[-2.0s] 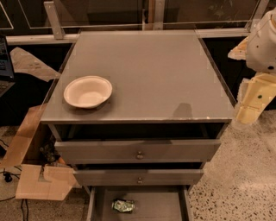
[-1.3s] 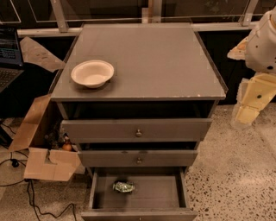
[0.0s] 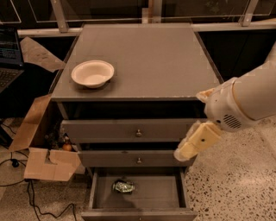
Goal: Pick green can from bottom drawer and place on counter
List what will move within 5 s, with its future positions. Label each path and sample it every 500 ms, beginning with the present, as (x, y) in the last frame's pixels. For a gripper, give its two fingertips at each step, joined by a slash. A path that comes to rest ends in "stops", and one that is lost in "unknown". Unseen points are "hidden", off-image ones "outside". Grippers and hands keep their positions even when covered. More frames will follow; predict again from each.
robot gripper: (179, 158)/(197, 95) (157, 154)/(176, 97) (148, 156)/(169, 101) (141, 167)/(164, 113) (130, 182)/(152, 132) (124, 191)/(143, 142) (122, 196)/(138, 147) (121, 196)/(140, 151) (120, 193)/(140, 153) (120, 194)/(139, 156) (120, 200)/(137, 159)

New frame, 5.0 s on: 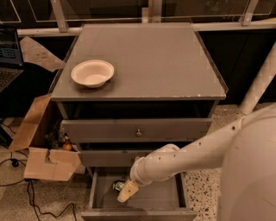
robot gripper: (120, 200)/(137, 159) (121, 208)/(133, 168) (121, 210)/(133, 171) (121, 209)/(135, 171) (119, 207)/(137, 172) (122, 209)/(139, 174) (121, 209)/(137, 175) (118, 207)/(134, 174) (118, 200)/(135, 170) stops

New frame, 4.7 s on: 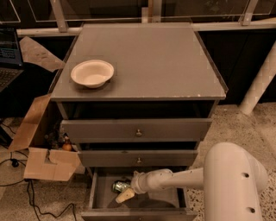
robot gripper: (117, 201)/(135, 172) (117, 198)/(134, 171) (117, 196)/(134, 171) (117, 197)/(133, 172) (116, 201)/(132, 176) (116, 201)/(132, 176) (116, 201)/(132, 177) (118, 199)/(132, 179) (121, 194)/(131, 180) (123, 191)/(130, 180) (124, 190)/(130, 180)

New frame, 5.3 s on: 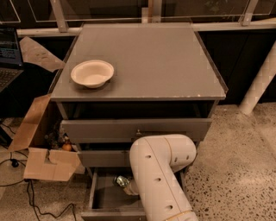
green can: (124, 183) (123, 183) (123, 186) (124, 187) (125, 183) (126, 181) (126, 183) (124, 183) (118, 178) (113, 172) (111, 170)
robot gripper: (124, 189)/(130, 180) (124, 190)/(130, 180) (124, 194)/(131, 183) (124, 196)/(132, 183) (126, 193)/(133, 179) (127, 190)/(134, 177) (126, 193)/(133, 178) (124, 193)/(131, 178) (119, 188)/(126, 171) (114, 183)/(121, 165) (113, 181)/(119, 161)

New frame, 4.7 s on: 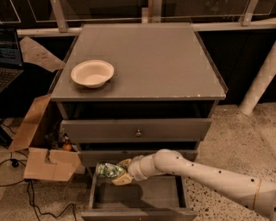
green can: (111, 171) (111, 170) (114, 170) (120, 169) (121, 169) (121, 165) (123, 141) (123, 129) (123, 115) (129, 97) (143, 76)
robot gripper: (113, 182)/(119, 163) (113, 181)/(118, 161) (117, 182)/(122, 158) (123, 182)/(129, 156) (124, 182)/(130, 156) (124, 178)/(130, 151) (129, 155)/(135, 124) (131, 144)/(136, 112) (132, 130)/(137, 96) (138, 112)/(143, 78) (151, 91)/(157, 58)

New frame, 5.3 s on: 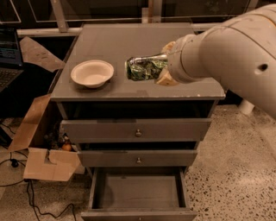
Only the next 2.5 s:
green can: (149, 67) (149, 62) (146, 60) (143, 60) (142, 63) (142, 65)
robot gripper: (156, 82)/(163, 50) (157, 76)/(163, 46) (153, 73)/(161, 45) (149, 73)/(157, 46) (148, 76)/(156, 49) (148, 78)/(156, 51)

